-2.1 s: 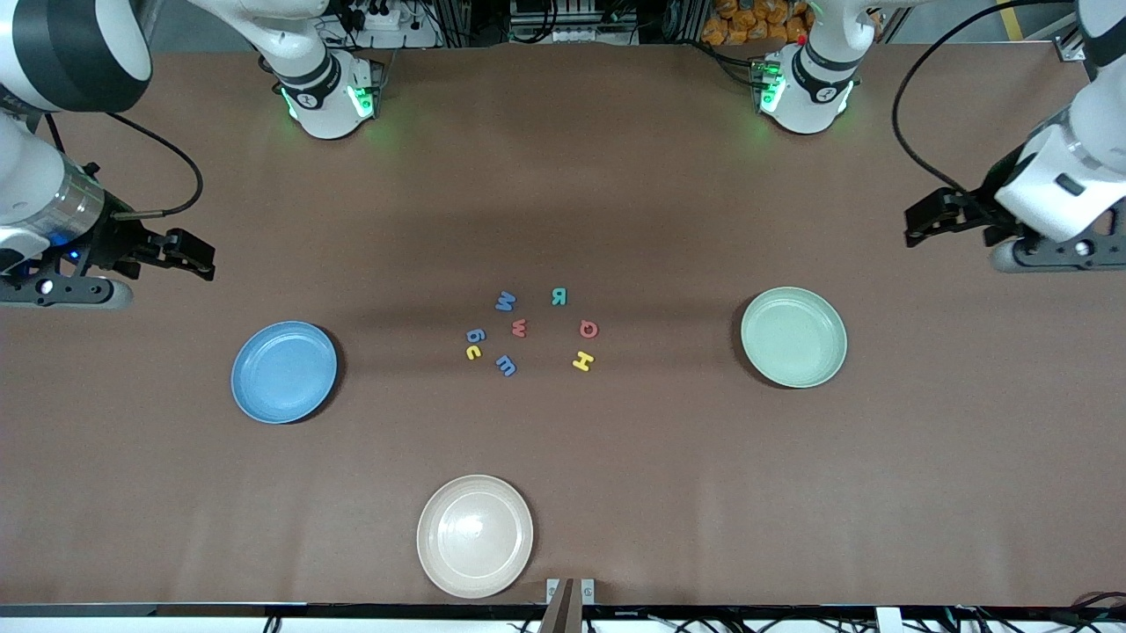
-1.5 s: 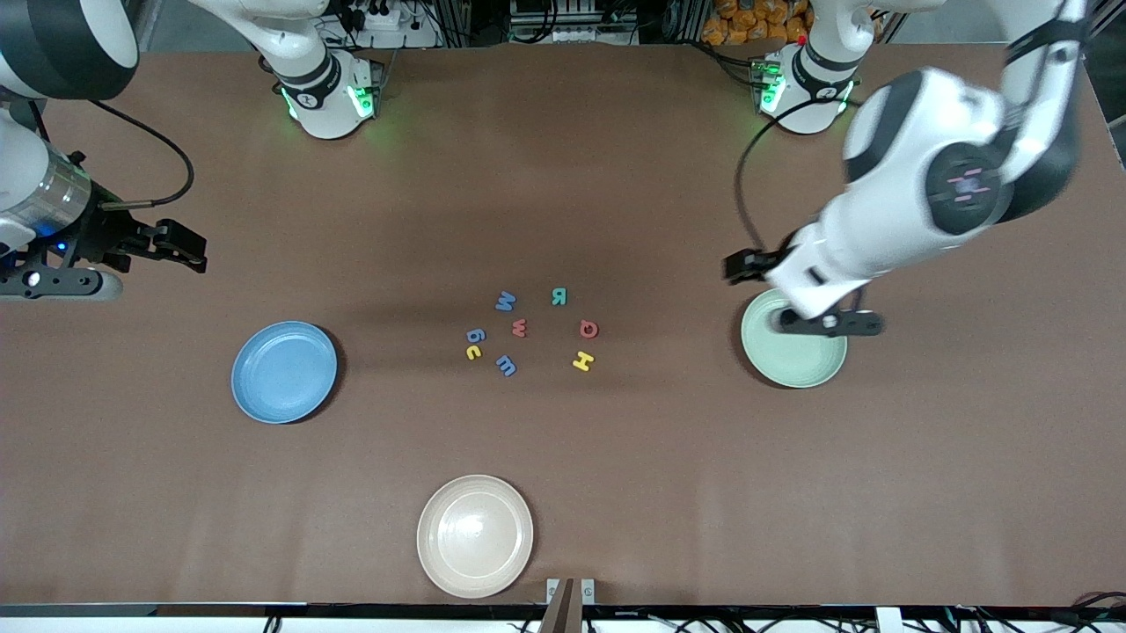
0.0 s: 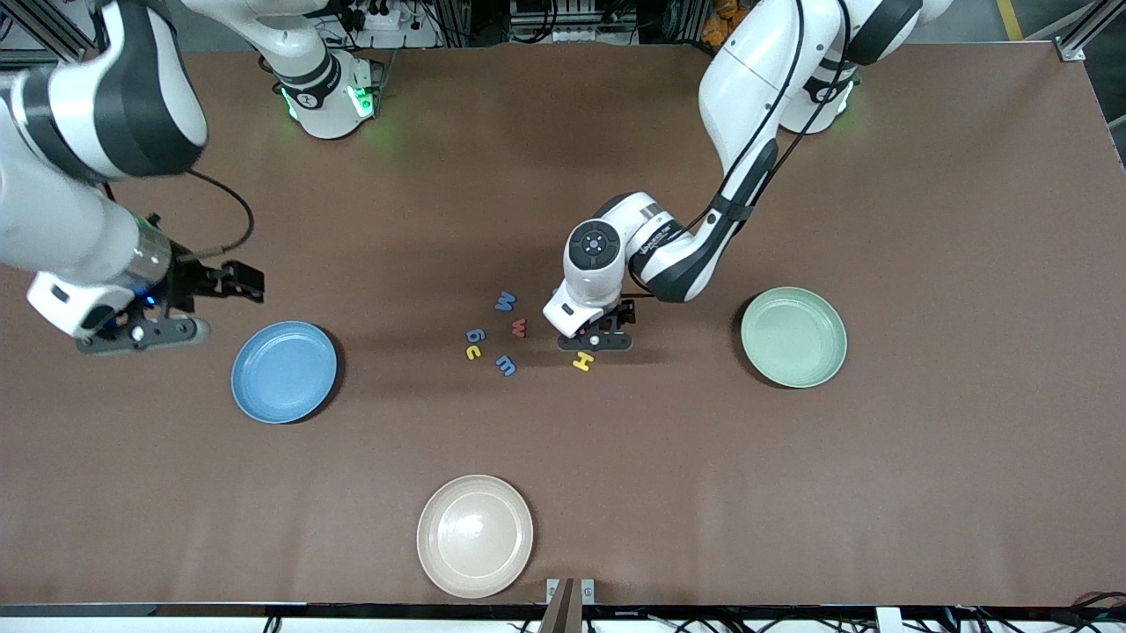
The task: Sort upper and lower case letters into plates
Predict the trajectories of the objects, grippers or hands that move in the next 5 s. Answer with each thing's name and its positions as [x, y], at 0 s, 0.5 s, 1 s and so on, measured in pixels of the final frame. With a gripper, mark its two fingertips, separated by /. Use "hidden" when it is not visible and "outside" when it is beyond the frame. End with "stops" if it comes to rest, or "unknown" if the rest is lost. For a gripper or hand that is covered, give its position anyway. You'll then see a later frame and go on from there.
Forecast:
yellow lowercase u: [473, 352] [473, 352] [473, 352] [473, 352] [473, 352] [473, 352] [473, 352] [473, 352] hidden [340, 375] hidden
robot's left gripper: [571, 325]/[615, 324] [570, 327]/[614, 324] [567, 323]/[608, 319] [571, 326]/[603, 323] [577, 332]/[605, 329] [577, 332]/[603, 328] [577, 331]/[599, 329] [578, 332]/[598, 329] [579, 331]/[596, 329] [586, 339]/[603, 336] [643, 348]/[662, 347]
robot's right gripper: [197, 307]/[260, 298] [281, 361]/[335, 349] [383, 372]/[431, 360] [428, 366]/[474, 355] [433, 359]/[477, 349] [448, 350]/[492, 340] [449, 354]/[491, 344] [465, 356]/[479, 352] [425, 373]/[438, 370] [340, 371]/[354, 367] [286, 371]/[300, 366]

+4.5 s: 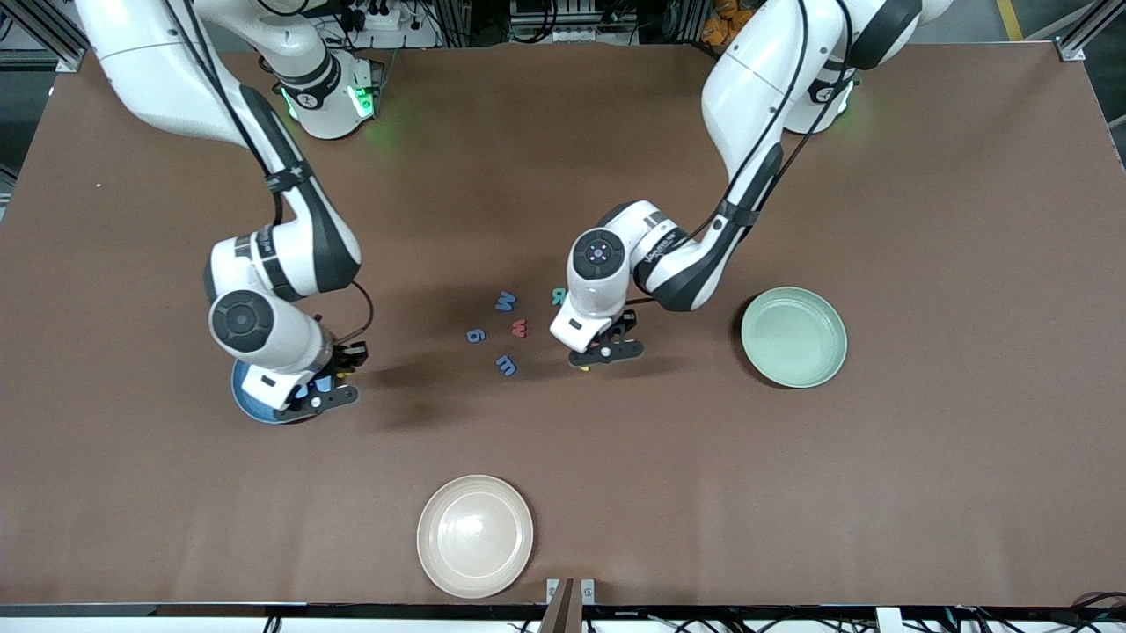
yellow lowercase u: [340, 375] hidden hidden [317, 369] hidden hidden [317, 369] stops
robot's left gripper: [588, 340]/[605, 338] [649, 348]/[668, 348] [751, 372]/[771, 374] [790, 370]/[810, 373] [801, 364]/[821, 367] [778, 357]/[827, 364] [730, 361]/[779, 363] [688, 381]/[738, 383] [658, 387]/[708, 392] [620, 389]/[670, 399] [581, 377]/[630, 389]
robot's right gripper: [335, 371]/[348, 367] [284, 371]/[298, 366] [271, 373]/[302, 362] [303, 370]/[350, 354] [356, 351]/[405, 348] [396, 337]/[443, 346] [438, 332]/[483, 339] [453, 340]/[498, 335] stops

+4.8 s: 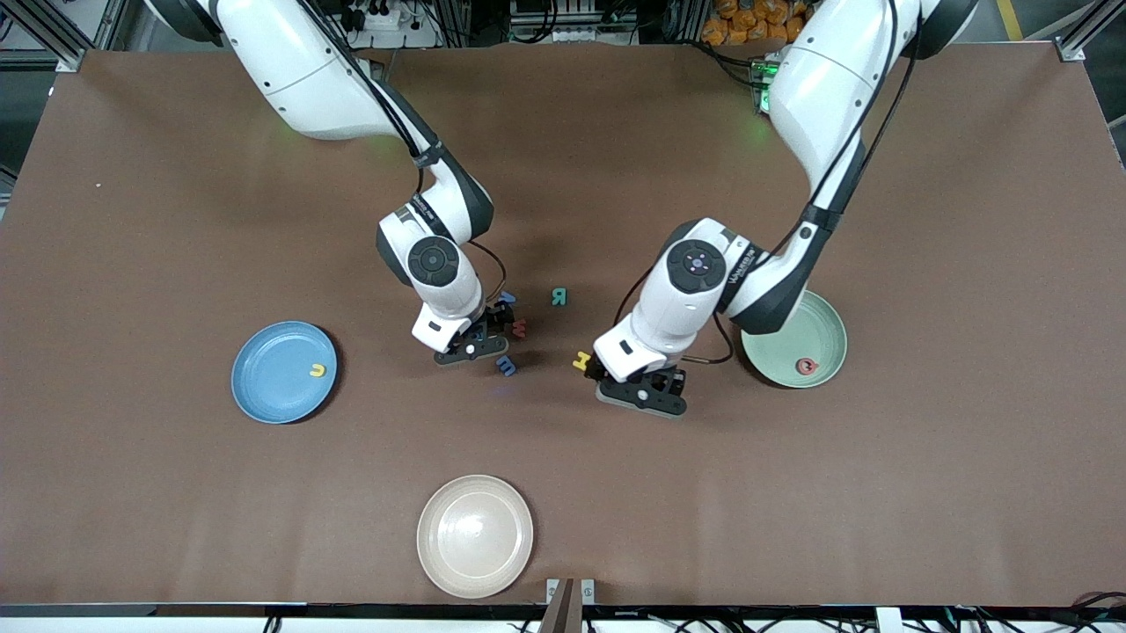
robot's left gripper: [598, 389]/[648, 402] [569, 362]/[617, 371] [575, 360]/[620, 368] [568, 355]/[613, 363] [569, 355]/[613, 361] [573, 359]/[607, 363] [576, 362]/[600, 365] [579, 363]/[596, 366] [587, 371]/[604, 372] [625, 371]/[642, 373] [693, 371]/[711, 375]
robot's right gripper: [456, 337]/[499, 327] [453, 341]/[496, 328] [463, 340]/[490, 332] [461, 343]/[478, 338] [364, 372]/[383, 368] [290, 376]/[308, 370] [264, 373]/[287, 366] [252, 373]/[299, 358] [301, 386]/[347, 363] [378, 366]/[426, 353] [461, 340]/[507, 340]

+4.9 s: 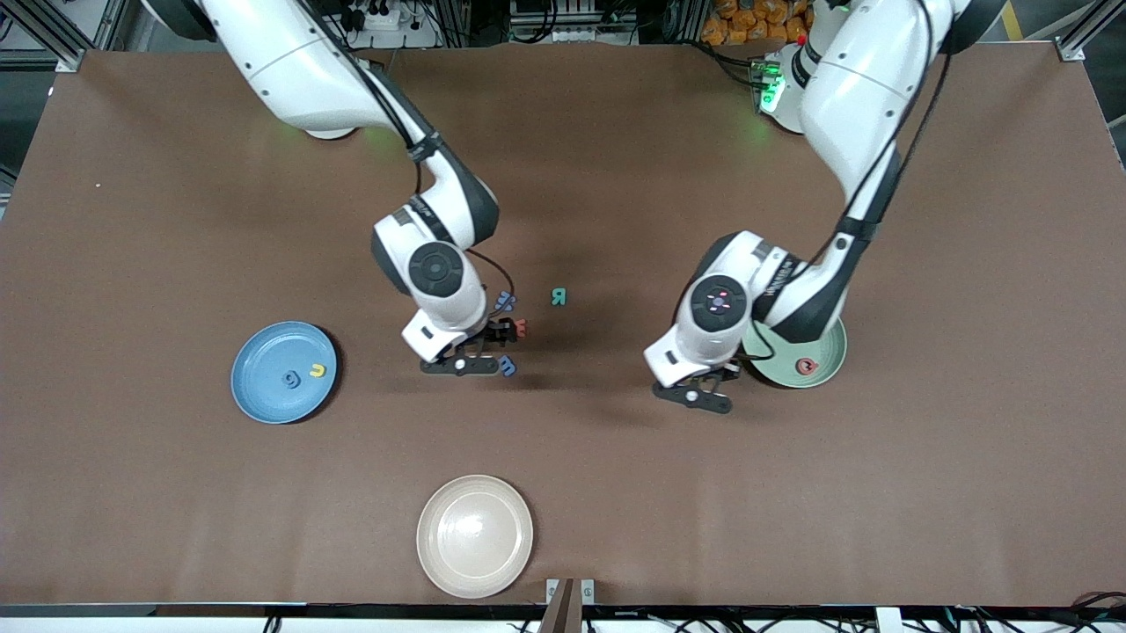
red lowercase w: [519, 327] hidden hidden hidden hidden [465, 361] [375, 372] [308, 368] [299, 364] [296, 362] hidden
robot's left gripper: [683, 373]/[701, 377] [764, 359]/[782, 365] [776, 346]/[811, 356] [755, 344]/[802, 358] [741, 348]/[789, 358] [701, 349]/[749, 356] [636, 335]/[684, 342] [560, 305]/[606, 308] [544, 293]/[588, 288] [539, 300]/[582, 294] [547, 300]/[578, 296]
robot's right gripper: [453, 342]/[500, 342] [493, 328]/[537, 331] [500, 323]/[543, 325] [507, 325]/[538, 327] [515, 328]/[528, 328] [457, 359]/[471, 360] [368, 368]/[382, 366] [294, 365]/[308, 362] [269, 362]/[287, 357] [250, 365]/[296, 352] [256, 366]/[303, 353]

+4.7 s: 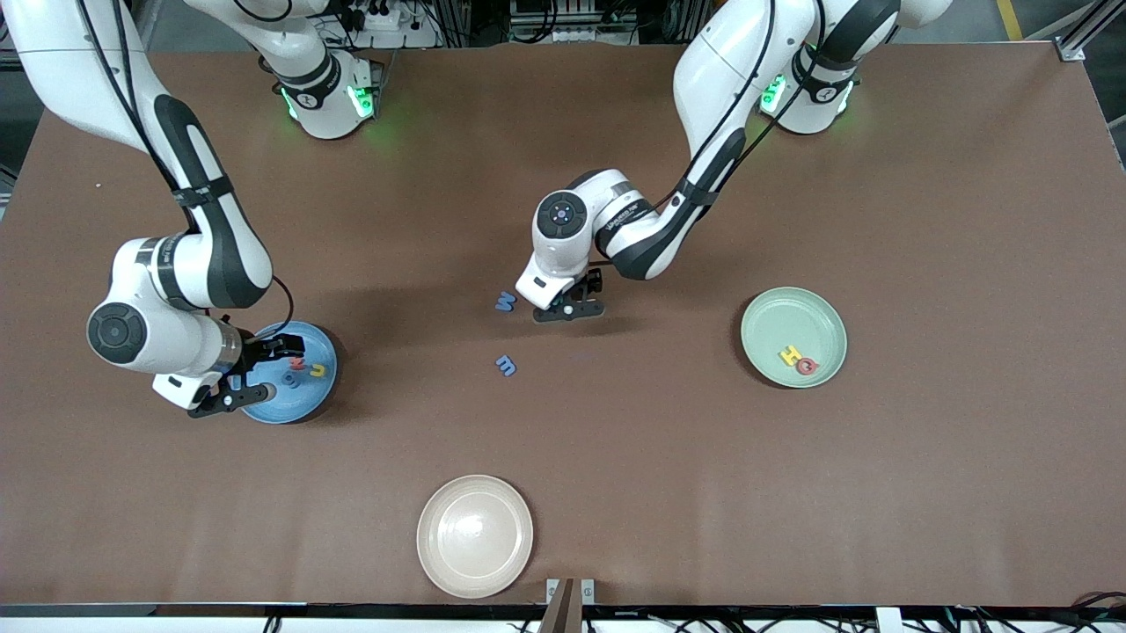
robot's left gripper: [542, 300]/[582, 294] [548, 300]/[577, 296] [550, 300]/[573, 297] [552, 300]/[571, 297] [555, 300]/[570, 297] [556, 300]/[569, 298] [578, 316]/[592, 314] [626, 330]/[640, 329] [721, 338]/[737, 341] [802, 327]/[818, 330] [784, 321]/[825, 330]
robot's right gripper: [252, 365]/[298, 352] [258, 366]/[304, 352] [275, 370]/[321, 353] [287, 375]/[333, 358] [306, 382]/[352, 363] [332, 386]/[378, 366] [348, 390]/[393, 369] [373, 390]/[417, 367] [429, 386]/[470, 359] [475, 382]/[514, 356] [491, 375]/[528, 350]

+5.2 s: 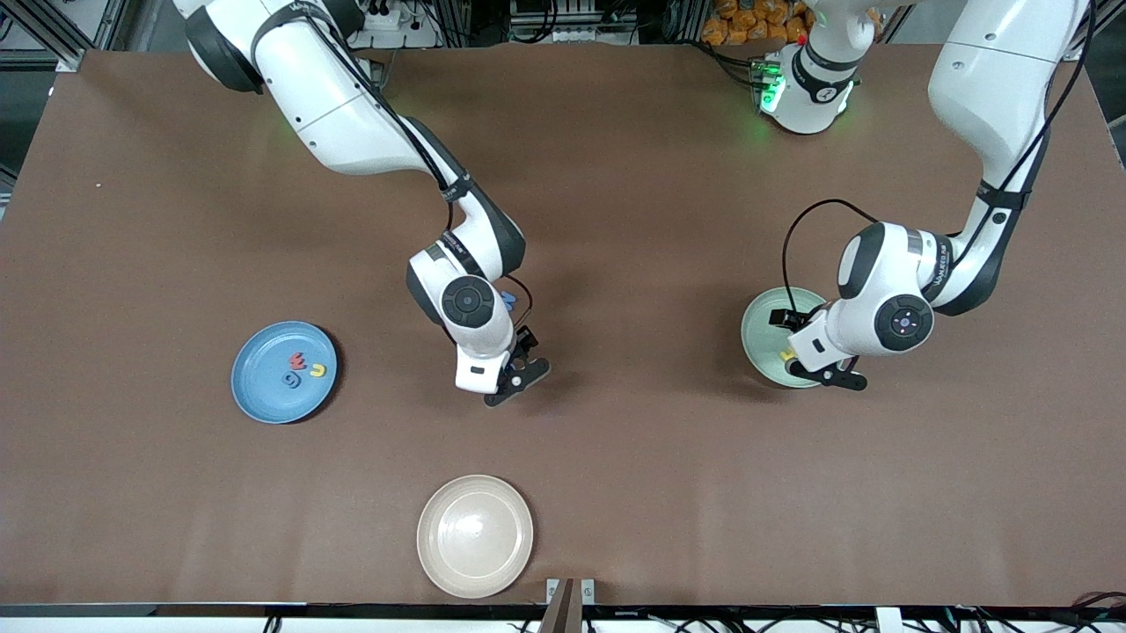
blue uppercase W: [505, 301] [505, 301] [505, 301] [505, 301] [505, 301] [505, 301] [505, 301] [505, 301] [505, 301] [530, 311] hidden
robot's left gripper: [781, 323]/[827, 333] [734, 333]/[783, 339] [646, 330]/[695, 335] [563, 320]/[610, 330] [506, 289]/[551, 298] [485, 291]/[528, 302] [480, 299]/[521, 310] [488, 300]/[517, 307] [496, 303]/[511, 307] [518, 310]/[534, 313] [604, 343]/[621, 348]
robot's right gripper: [485, 379]/[523, 354] [499, 375]/[511, 367] [471, 386]/[483, 379] [349, 402]/[363, 398] [274, 380]/[288, 377] [246, 365]/[260, 364] [222, 366]/[261, 364] [220, 369]/[267, 366] [227, 375]/[274, 371] [233, 358]/[284, 351] [236, 330]/[289, 322]

